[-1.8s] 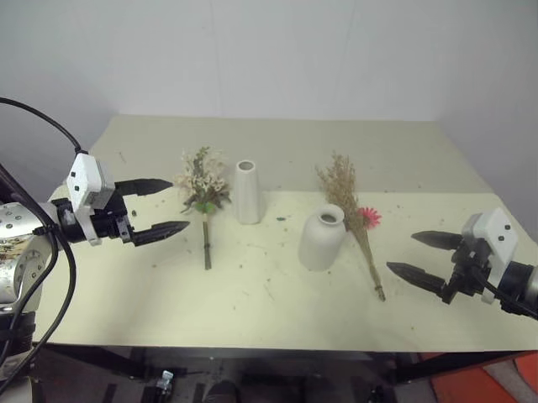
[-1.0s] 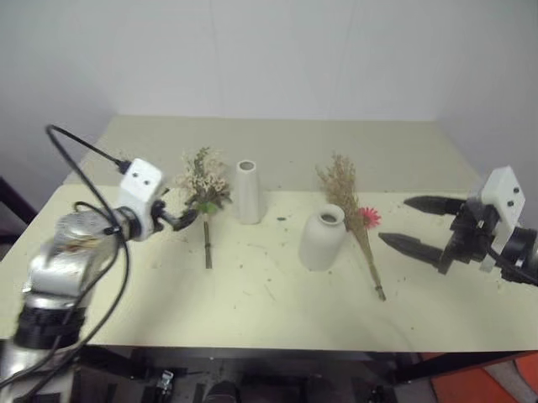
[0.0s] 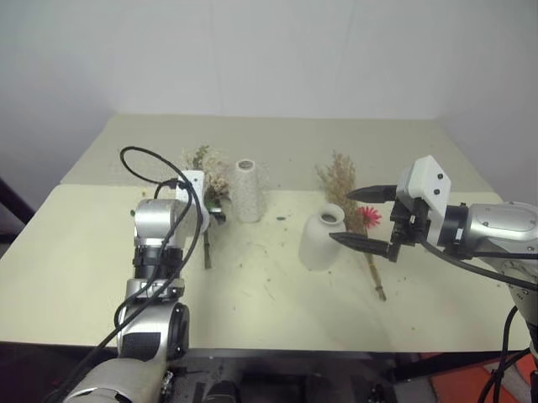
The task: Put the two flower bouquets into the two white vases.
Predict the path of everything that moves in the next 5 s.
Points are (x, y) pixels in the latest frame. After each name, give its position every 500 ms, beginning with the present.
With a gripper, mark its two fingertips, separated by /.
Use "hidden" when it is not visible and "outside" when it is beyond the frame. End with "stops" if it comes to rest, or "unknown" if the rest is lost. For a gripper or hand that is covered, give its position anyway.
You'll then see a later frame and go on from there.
cream bouquet with pink roses: (204, 195) (211, 188) (182, 128) (147, 55) (161, 43) (186, 46) (201, 54) (211, 67) (228, 78) (239, 87) (245, 95)
left gripper: (197, 214)/(219, 215) (201, 210)/(214, 212) (181, 160)/(188, 161) (162, 78)/(167, 79) (181, 55)/(186, 56) (206, 63)/(210, 65) (220, 79)/(224, 81) (226, 96)/(230, 99) (239, 110)/(243, 113) (247, 123)/(250, 126) (250, 133)/(254, 136)
right gripper: (329, 234)/(346, 196) (329, 236)/(347, 197) (329, 236)/(348, 197) (328, 234)/(350, 197) (330, 232)/(354, 195) (335, 233)/(361, 198) (337, 237)/(364, 202) (336, 240)/(364, 204) (337, 242)/(365, 207) (338, 237)/(365, 202) (336, 229)/(365, 196)

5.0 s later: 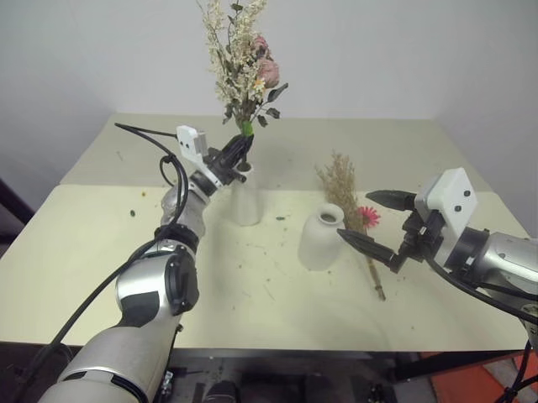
cream bouquet with pink roses: (245, 95) (245, 102) (245, 108) stops
brown dried bouquet with magenta flowers: (351, 212) (351, 212) (351, 212) (351, 212) (351, 212) (339, 214) (374, 134) (424, 59) (390, 71) (365, 98) (344, 128)
left gripper: (250, 133)/(254, 136) (233, 142)/(241, 158) (216, 151)/(228, 179) (217, 168)/(227, 209) (236, 190)/(239, 236) (235, 195)/(240, 239) (232, 194)/(236, 238) (234, 192)/(238, 235) stops
right gripper: (336, 229)/(365, 196) (338, 229)/(366, 197) (339, 229)/(367, 199) (349, 235)/(374, 210) (353, 252)/(377, 235) (350, 254)/(364, 245) (380, 192)/(388, 189) (393, 115)/(400, 115) (356, 135)/(363, 136) (334, 162)/(348, 164) (321, 191)/(346, 185)

